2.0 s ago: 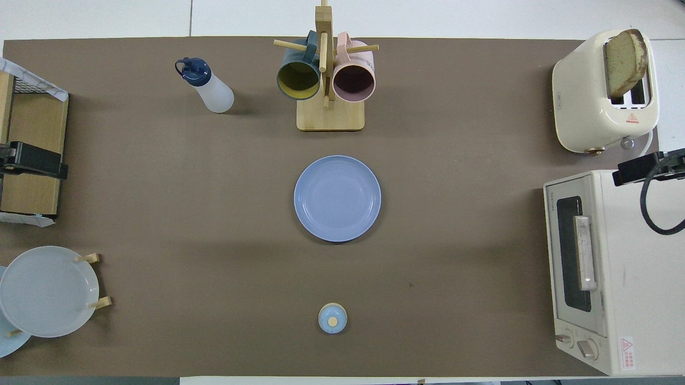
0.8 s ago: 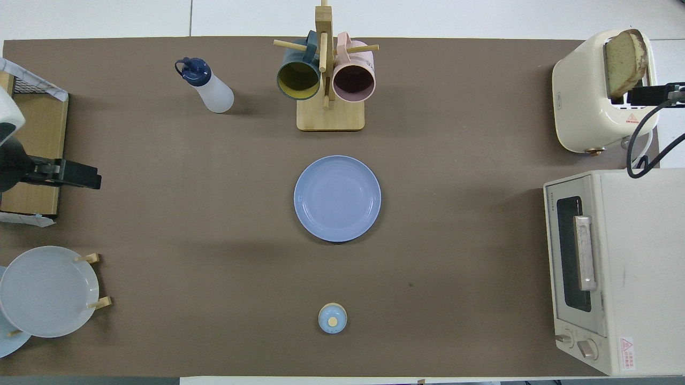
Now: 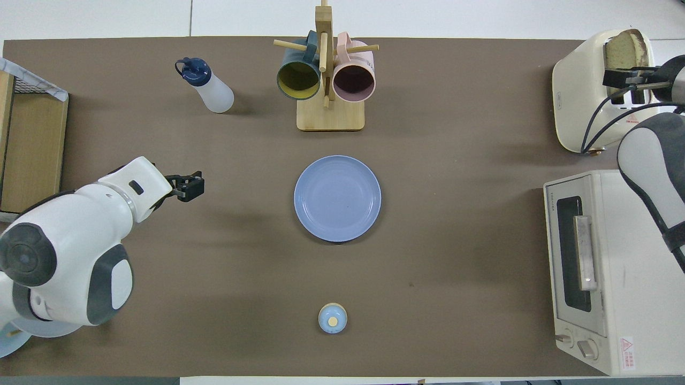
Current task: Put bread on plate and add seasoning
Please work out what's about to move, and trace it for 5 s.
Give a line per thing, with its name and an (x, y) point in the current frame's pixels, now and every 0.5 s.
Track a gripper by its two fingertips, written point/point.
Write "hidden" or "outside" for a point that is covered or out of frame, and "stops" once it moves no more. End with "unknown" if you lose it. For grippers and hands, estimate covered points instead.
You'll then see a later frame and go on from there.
slice of bread: (622, 67) (622, 67) (627, 68) (629, 83) (548, 94) (444, 128) (329, 176) (324, 189) (331, 194) (338, 196) (341, 197)
seasoning squeeze bottle with blue cap: (208, 87) (208, 87) (208, 87) (208, 87) (208, 87) (208, 87) (208, 87) (208, 87) (203, 82) (194, 72) (190, 88)
robot's left gripper: (194, 173)/(151, 166) (215, 148)/(176, 145) (229, 134)/(192, 133) (233, 125)/(195, 126) (236, 106)/(198, 107) (231, 92)/(193, 93) (228, 87)/(190, 89) (229, 86)/(192, 88) (217, 81)/(195, 82) (209, 71)/(190, 73) (201, 88)/(181, 81)
robot's right gripper: (651, 72)/(604, 74) (641, 62)/(620, 65) (640, 68)/(635, 69) (658, 74)/(653, 75) (530, 89)/(525, 90) (406, 141)/(402, 141) (336, 172)/(333, 172) (331, 186)/(327, 187) (343, 197)/(340, 197) (365, 193)/(340, 194) (389, 172)/(349, 172)

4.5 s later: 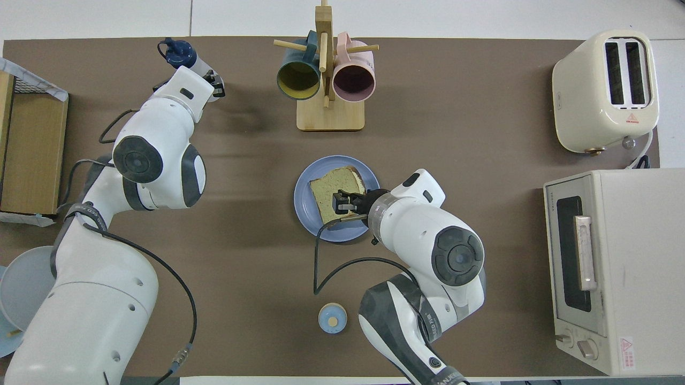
seasoning squeeze bottle with blue cap: (194, 72) (189, 89) (185, 106) (213, 172) (229, 212) (232, 223) stops
robot's left gripper: (209, 71)/(190, 72) (201, 90)/(181, 82) (195, 152)/(180, 135) (227, 209)/(218, 187) (233, 235)/(229, 212) stops
robot's right gripper: (365, 193)/(339, 194) (390, 172)/(350, 172) (386, 172)/(345, 173) (377, 176)/(331, 175) (349, 195)/(314, 190) (309, 216)/(282, 212) (285, 216)/(264, 212) (282, 220)/(264, 217) (277, 220)/(269, 218) (275, 219)/(272, 218) (284, 199)/(282, 198)

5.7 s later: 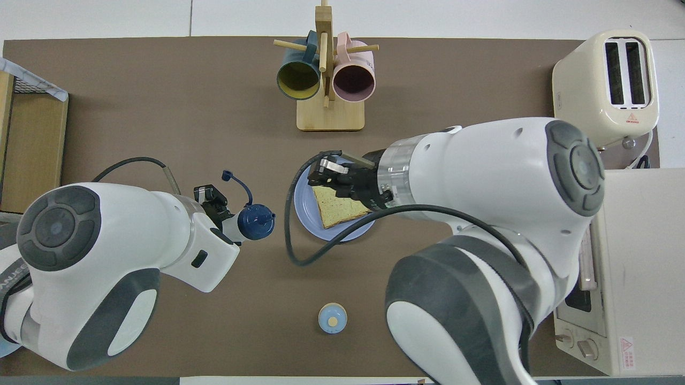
seasoning squeeze bottle with blue cap: (233, 225) (228, 217) (248, 204) (271, 203) (263, 204) (265, 203) (271, 202) (281, 195) (273, 179) (293, 193) (275, 182)
robot's left gripper: (234, 240)/(230, 217) (217, 232)/(213, 208) (234, 218)/(229, 196) (252, 221)/(251, 199) (245, 215)/(245, 193) (247, 212)/(247, 191) (246, 198)/(248, 177) (270, 206)/(276, 185) (251, 180)/(258, 160) (277, 197)/(286, 177) (252, 181)/(259, 161)
robot's right gripper: (360, 184)/(332, 172) (532, 159)/(485, 151) (631, 173)/(573, 172) (657, 179)/(597, 179) (669, 178)/(608, 178) (670, 177)/(610, 180) (668, 172)/(609, 176) stops

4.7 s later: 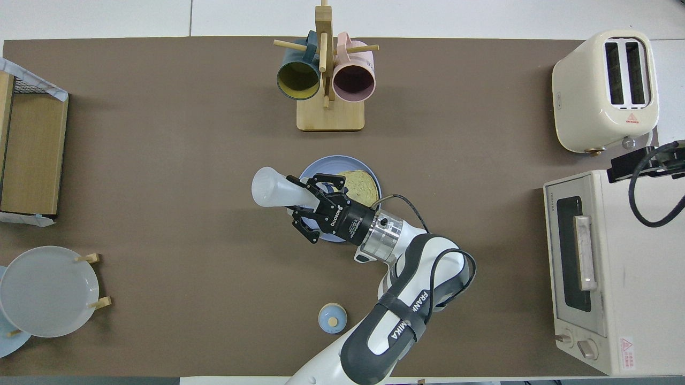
seasoning squeeze bottle with blue cap: (294, 195) (259, 171) (248, 171) hidden (194, 101) (193, 84) (194, 85) (208, 94) (208, 101) (211, 104) (205, 103)
robot's left gripper: (273, 195)/(281, 175) (241, 175)/(246, 155) (221, 172)/(220, 150) (203, 151)/(189, 131) (197, 115)/(176, 102) (208, 92)/(187, 90) (211, 88)/(191, 87) (222, 97)/(204, 95) (223, 100)/(205, 98) (223, 102)/(203, 100) (229, 106)/(190, 101)

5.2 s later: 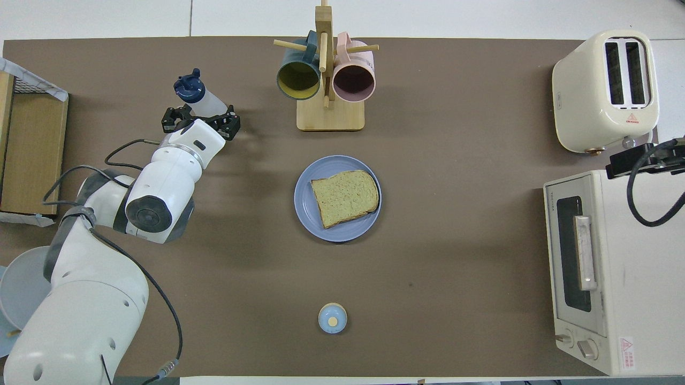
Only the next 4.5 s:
robot's left gripper: (229, 106)/(190, 102) (222, 114)/(183, 111) (224, 155)/(186, 150) (265, 182)/(225, 176) (261, 162)/(212, 163) (164, 161)/(104, 158) (58, 175)/outside (61, 179)/outside (57, 178)/outside (43, 182)/outside

